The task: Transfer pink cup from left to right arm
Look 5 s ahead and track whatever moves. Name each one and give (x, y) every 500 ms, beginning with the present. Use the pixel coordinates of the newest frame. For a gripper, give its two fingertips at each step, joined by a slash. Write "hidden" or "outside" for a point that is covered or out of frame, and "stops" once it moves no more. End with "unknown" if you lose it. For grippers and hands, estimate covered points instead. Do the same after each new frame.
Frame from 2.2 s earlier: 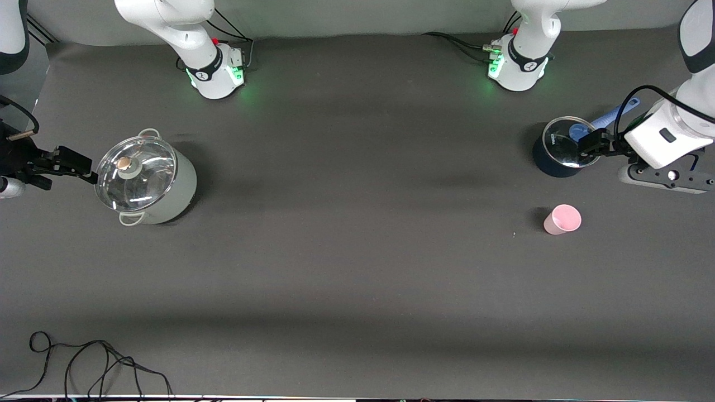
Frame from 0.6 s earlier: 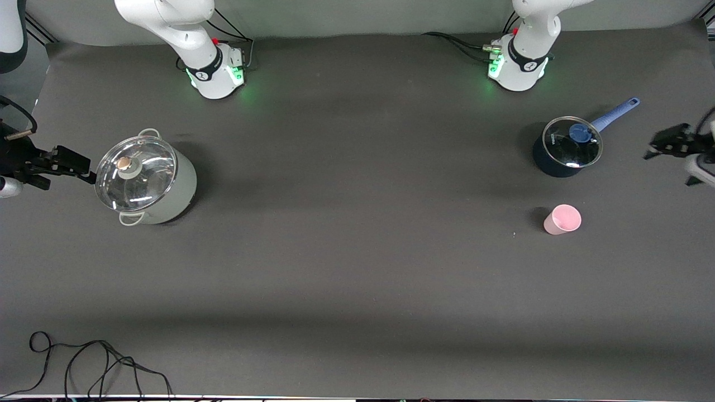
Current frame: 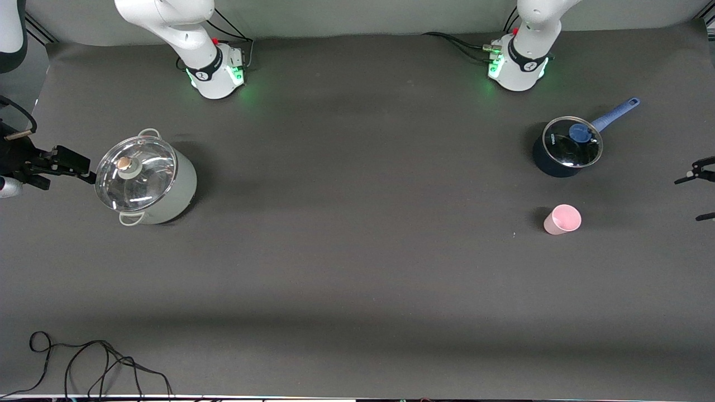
pink cup: (562, 220) (562, 220) (562, 220) (562, 220) (562, 220) (562, 220) (561, 221) (561, 225) (548, 227) (515, 238) (468, 257)
robot's left gripper: (677, 184)/(697, 218) (645, 201)/(657, 231) (611, 203)/(620, 233) (594, 201)/(602, 230) (581, 203)/(588, 231) (563, 209)/(569, 238) (551, 213)/(556, 242) (545, 219)/(549, 239) (541, 218)/(545, 238) (501, 231)/(504, 252) (446, 252)/(451, 275)

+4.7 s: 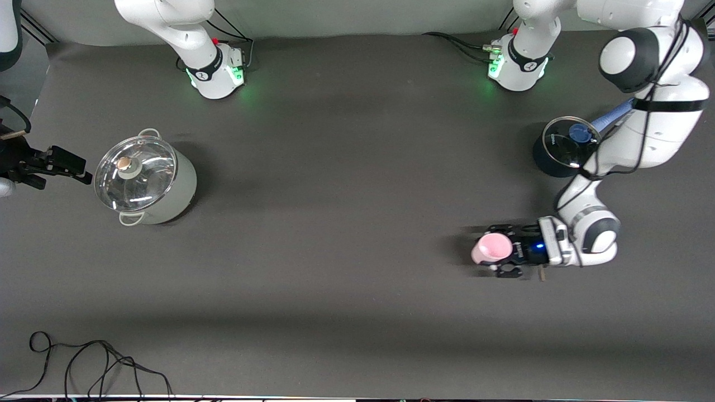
pink cup: (492, 248) (446, 265) (407, 271) (368, 267) (309, 237) (284, 207) (281, 204) stops
robot's left gripper: (474, 242)/(478, 263) (425, 262)/(432, 285) (393, 270)/(402, 294) (350, 265)/(362, 291) (291, 236)/(306, 262) (268, 207)/(284, 232) (265, 204)/(281, 229) stops
robot's right gripper: (46, 185)/(89, 180) (46, 185)/(88, 180) (46, 185)/(88, 180) (45, 185)/(88, 180) (44, 183)/(86, 182) (68, 152)/(100, 166) (165, 138)/(191, 163) (233, 163)/(258, 192) (249, 170)/(275, 199) (258, 179)/(272, 195) (267, 189)/(268, 189)

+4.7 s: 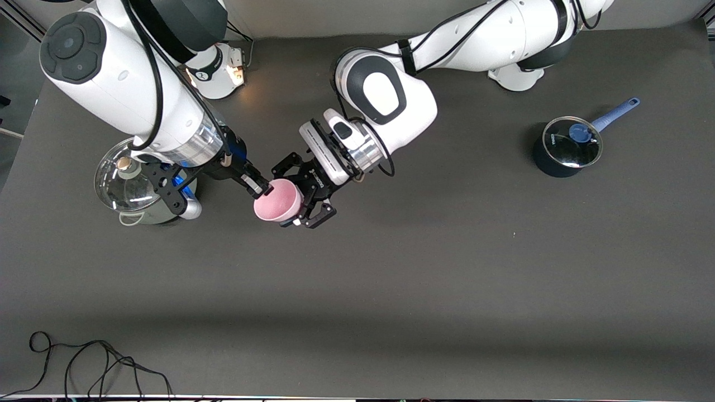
pink cup: (279, 201) (277, 207) (274, 213) (272, 220) (224, 244) (121, 266) (77, 266) (91, 263) (116, 271) (140, 283) (145, 285)
robot's left gripper: (263, 202)/(278, 227) (264, 203)/(279, 228) (266, 208)/(282, 234) (268, 203)/(291, 239) (273, 208)/(297, 244) (312, 242)/(334, 277) (354, 261)/(369, 299) (441, 251)/(446, 288) (529, 223)/(524, 258) (585, 200)/(578, 236) (627, 175)/(634, 216)
robot's right gripper: (265, 186)/(269, 191) (268, 190)/(268, 191) (270, 195)/(271, 196) (259, 205)/(260, 205) (226, 227)/(227, 228) (86, 265)/(87, 265) (15, 241)/(16, 241) (59, 258)/(60, 258) (112, 281)/(113, 280) (128, 287)/(129, 287) (122, 289)/(131, 287)

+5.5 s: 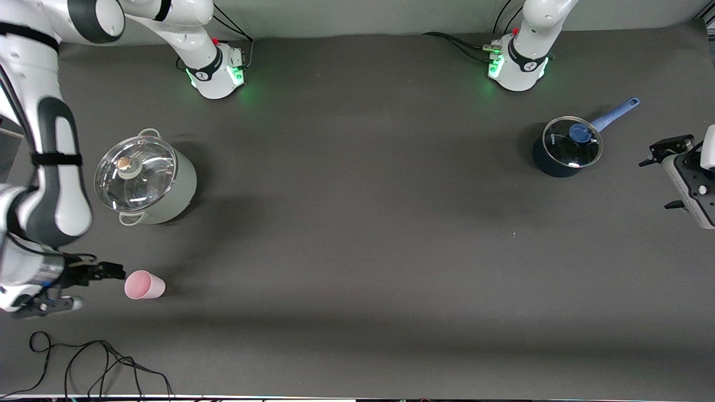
robot's left gripper: (643, 165)/(666, 204) (648, 163)/(684, 193) (646, 170)/(690, 186) (645, 174)/(691, 183) (643, 175)/(689, 182) (638, 175)/(684, 182) (631, 177)/(677, 183) (621, 175)/(670, 179) (614, 175)/(663, 179) (614, 170)/(663, 173) (616, 156)/(666, 158)
robot's right gripper: (91, 282)/(123, 277) (48, 238)/(86, 234) (46, 212)/(86, 211) (52, 194)/(91, 193) (55, 198)/(95, 197) (43, 198)/(84, 198) (46, 196)/(88, 195) (40, 197)/(84, 194) (41, 193)/(85, 189) stops

